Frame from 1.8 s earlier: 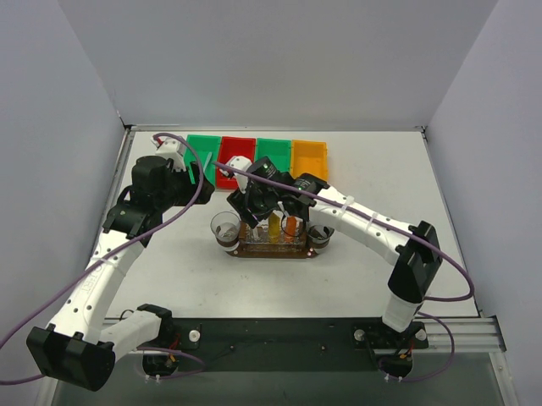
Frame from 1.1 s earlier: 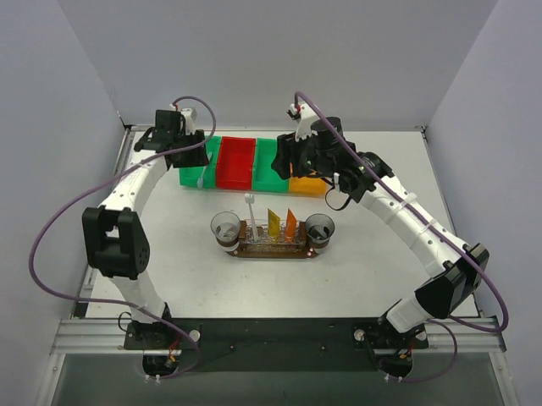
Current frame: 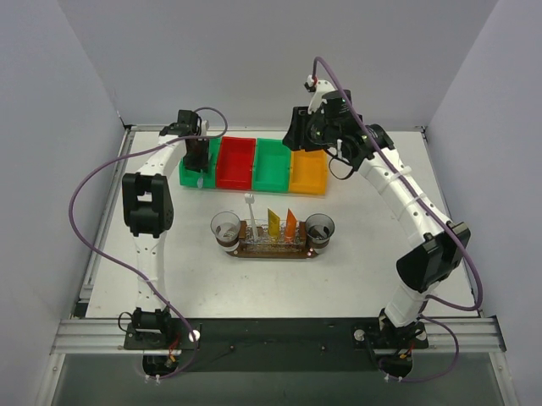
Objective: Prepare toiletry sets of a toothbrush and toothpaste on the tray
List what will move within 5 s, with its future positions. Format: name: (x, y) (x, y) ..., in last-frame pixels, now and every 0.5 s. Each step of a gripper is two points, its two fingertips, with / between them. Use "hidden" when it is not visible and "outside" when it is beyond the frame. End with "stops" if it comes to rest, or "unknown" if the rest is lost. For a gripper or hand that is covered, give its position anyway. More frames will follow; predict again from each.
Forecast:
light blue toothbrush: (204, 170) (204, 162) (203, 153) (206, 148) (219, 151) (231, 153) (234, 152) (233, 152) (241, 147) (252, 153) (256, 175)
robot's left gripper: (199, 171)/(207, 171) (200, 171)/(203, 171) (203, 162)/(205, 162) (201, 151)/(204, 150) (226, 156)/(229, 155) (232, 158)/(233, 157) (234, 157)/(236, 155) (235, 158)/(237, 157) (221, 153)/(235, 142) (225, 140)/(234, 135) (237, 147)/(240, 143)
robot's right gripper: (285, 140)/(294, 139) (282, 140)/(291, 140) (282, 140)/(292, 139) (274, 142)/(286, 140) (239, 158)/(246, 156) (231, 169)/(235, 167) (231, 169)/(236, 167) (233, 171)/(233, 171) (236, 169)/(236, 169) (257, 171)/(257, 171) (264, 194)/(264, 194)

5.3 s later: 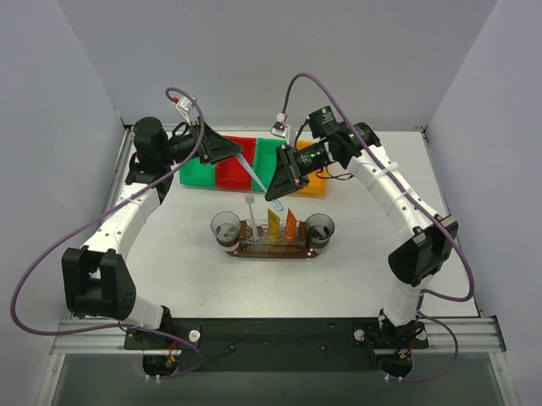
light blue toothbrush: (258, 181) (257, 183) (256, 179) (256, 168) (256, 157) (256, 156) (256, 154) (258, 159) (264, 180) (278, 221) (279, 234)
robot's left gripper: (241, 151)/(244, 147) (245, 152)/(245, 152) (240, 159)/(241, 158) (235, 160)/(236, 159) (226, 128)/(225, 128) (228, 128)/(227, 127) (227, 126)/(226, 126) (229, 132)/(227, 129) (226, 143)/(231, 139) (203, 159)/(217, 151) (200, 165)/(216, 157)
robot's right gripper: (265, 199)/(265, 199) (266, 201)/(266, 201) (270, 199)/(279, 193) (274, 207)/(288, 199) (281, 174)/(293, 177) (277, 164)/(284, 166) (275, 166)/(279, 167) (275, 167)/(277, 168) (287, 187)/(289, 187) (301, 227)/(303, 225) (297, 234)/(300, 233)

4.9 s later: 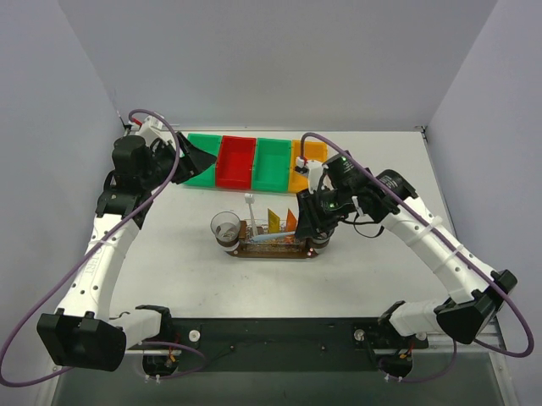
light blue toothbrush: (279, 234) (277, 231) (275, 229) (273, 230) stops
robot's left gripper: (200, 165)/(216, 157) (200, 165)/(216, 158) (200, 165)/(216, 158) (199, 166)/(215, 158) (199, 166)/(215, 158) (199, 165)/(214, 157) (198, 164)/(214, 156) (198, 164)/(214, 156) (199, 164)/(214, 155) (197, 164)/(213, 156) (178, 162)/(198, 153)
robot's right gripper: (297, 235)/(300, 233) (291, 229)/(295, 227) (288, 228)/(291, 226) (285, 228)/(288, 226) (281, 229)/(284, 227) (279, 229)/(282, 227) (277, 230)/(281, 227) (274, 230)/(282, 224) (271, 224)/(281, 215) (273, 211)/(285, 203) (315, 172)/(330, 173)

